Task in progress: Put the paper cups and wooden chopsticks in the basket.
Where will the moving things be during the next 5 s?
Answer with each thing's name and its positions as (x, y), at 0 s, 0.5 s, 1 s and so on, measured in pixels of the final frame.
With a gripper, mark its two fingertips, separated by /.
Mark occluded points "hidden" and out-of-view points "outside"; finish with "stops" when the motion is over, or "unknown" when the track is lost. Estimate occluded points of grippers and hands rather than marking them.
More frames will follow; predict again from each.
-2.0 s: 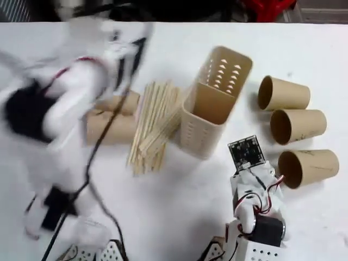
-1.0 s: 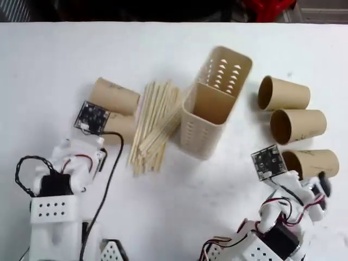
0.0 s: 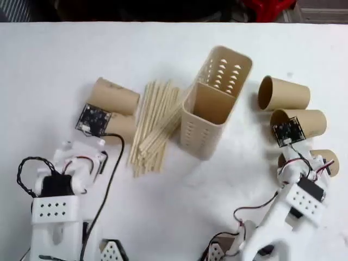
brown paper cup: (308, 168) (303, 169) (289, 121) (250, 66) (228, 63) (227, 71) stops
brown paper cup: (299, 126) (299, 126) (299, 126) (299, 126) (299, 126) (299, 126) (299, 126) (297, 127) (294, 129) (291, 131) (303, 125)
left gripper: (89, 155)/(105, 154) (91, 155)/(107, 155) (93, 155)/(109, 156) (94, 156)/(109, 157) (96, 156)/(111, 158) (98, 157)/(113, 159) stops
right gripper: (298, 170)/(324, 164) (308, 171)/(324, 172) (304, 126)/(318, 128) (266, 71)/(280, 72) (242, 63)/(255, 64) (250, 87)/(266, 84) (266, 116)/(289, 109) (278, 135)/(303, 127) (286, 139)/(305, 133) (294, 143)/(307, 140) (314, 135)/(326, 137)

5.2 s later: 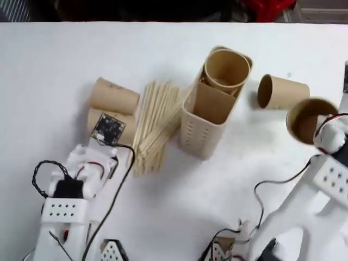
brown paper cup: (312, 121) (265, 59) (235, 53) (232, 60) (229, 66) (227, 70) stops
brown paper cup: (283, 93) (283, 93) (283, 93) (283, 93) (283, 93) (283, 93) (283, 93) (283, 93) (283, 93) (292, 99) (306, 110)
right gripper: (325, 129)/(338, 133) (283, 65)/(299, 63) (251, 59)/(264, 60) (243, 69)/(260, 66) (235, 78)/(256, 73) (234, 85)/(258, 77) (245, 86)/(269, 78) (255, 87)/(280, 79) (261, 97)/(285, 88) (282, 106)/(300, 101) (314, 114)/(324, 116)

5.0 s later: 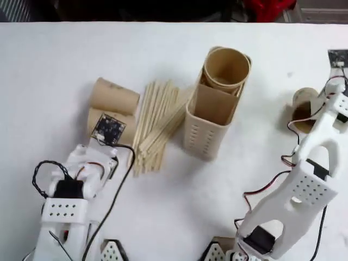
brown paper cup: (306, 110) (310, 116) (309, 121) (300, 126) (300, 122) (281, 71) (234, 64) (224, 66) stops
right gripper: (314, 114)/(324, 116) (321, 118)/(331, 122) (321, 122)/(331, 127) (310, 127)/(321, 131) (310, 127)/(321, 131) (293, 79)/(308, 80) (247, 68)/(260, 66) (235, 68)/(250, 65) (233, 67)/(251, 64) (232, 66)/(252, 63) (224, 78)/(254, 65)

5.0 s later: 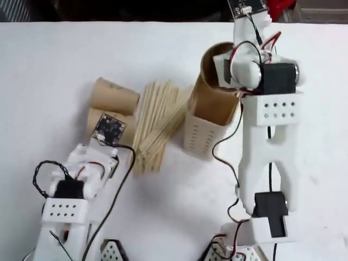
brown paper cup: (111, 127) (111, 127) (111, 127) (111, 127) (111, 127) (111, 127) (111, 127) (111, 128) (110, 128) (115, 129) (127, 130)
brown paper cup: (114, 97) (114, 97) (114, 97) (114, 97) (114, 97) (114, 97) (114, 97) (114, 97) (114, 97) (116, 95) (119, 89)
left gripper: (100, 157)/(115, 160) (100, 157)/(115, 160) (100, 157)/(115, 160) (100, 157)/(115, 160) (98, 156)/(113, 159) (82, 149)/(100, 150) (66, 141)/(87, 141) (60, 133)/(83, 132) (72, 124)/(98, 124) (90, 118)/(118, 120) (112, 122)/(140, 126)
right gripper: (223, 78)/(253, 65) (230, 75)/(260, 66) (233, 62)/(261, 56) (240, 105)/(268, 98) (240, 163)/(264, 155) (243, 170)/(263, 163) (245, 177)/(262, 171) (247, 182)/(261, 176) stops

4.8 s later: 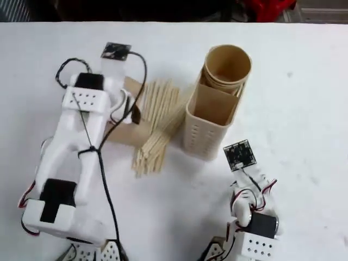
brown paper cup: (126, 130) (128, 128) (122, 109) (126, 72) (167, 63) (208, 53) (214, 61) (225, 56) (225, 63) (226, 66) (227, 66)
left gripper: (108, 120)/(136, 122) (120, 126)/(148, 134) (120, 113)/(145, 124) (131, 81)/(157, 95) (171, 72)/(194, 87) (211, 63)/(231, 79) (216, 71)/(237, 86) (216, 68)/(250, 90) (206, 62)/(234, 79) (201, 60)/(228, 75) (166, 59)/(195, 69)

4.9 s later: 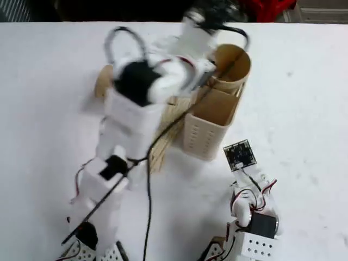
brown paper cup: (119, 87) (119, 89) (121, 94) (123, 100) (124, 102) (122, 95) (120, 78) (156, 46) (200, 52) (218, 60) (222, 58)
left gripper: (183, 58)/(212, 70) (98, 65)/(127, 69) (100, 73)/(129, 75) (102, 80)/(132, 81) (105, 87)/(135, 87) (115, 90)/(142, 97) (124, 84)/(149, 96) (161, 57)/(187, 74) (204, 63)/(227, 80) (217, 70)/(243, 89) (216, 69)/(248, 91)

